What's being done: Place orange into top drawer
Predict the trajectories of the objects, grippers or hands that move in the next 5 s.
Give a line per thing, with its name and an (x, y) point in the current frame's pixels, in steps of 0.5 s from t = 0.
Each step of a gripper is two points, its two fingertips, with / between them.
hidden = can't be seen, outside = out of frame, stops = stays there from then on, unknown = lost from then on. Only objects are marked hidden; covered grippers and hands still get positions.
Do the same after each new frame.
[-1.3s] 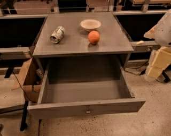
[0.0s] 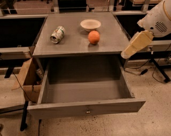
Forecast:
orange: (94, 37) (94, 37) (94, 37) (94, 37) (94, 37) (94, 37) (94, 37) (92, 38) (92, 39) (93, 39) (99, 41)
robot gripper with yellow fingers: (124, 56)/(128, 50) (119, 53)/(124, 47) (105, 45)/(111, 41) (91, 39)/(99, 35) (82, 37)/(91, 33) (80, 38)/(90, 34) (79, 39)/(90, 35) (81, 39)/(93, 36) (83, 40)/(93, 37) (85, 41)/(94, 37) (90, 43)/(98, 39)

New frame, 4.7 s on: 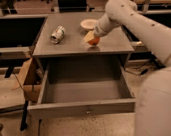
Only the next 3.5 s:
orange: (94, 39) (102, 41) (101, 48) (95, 57) (89, 67) (83, 78) (80, 84) (78, 85)
robot gripper with yellow fingers: (85, 41)/(94, 37) (93, 44)/(100, 40) (92, 52)/(99, 47) (86, 61)/(93, 56) (81, 71)/(88, 65) (76, 82)/(82, 77) (73, 87)/(79, 82) (72, 89)/(77, 83)

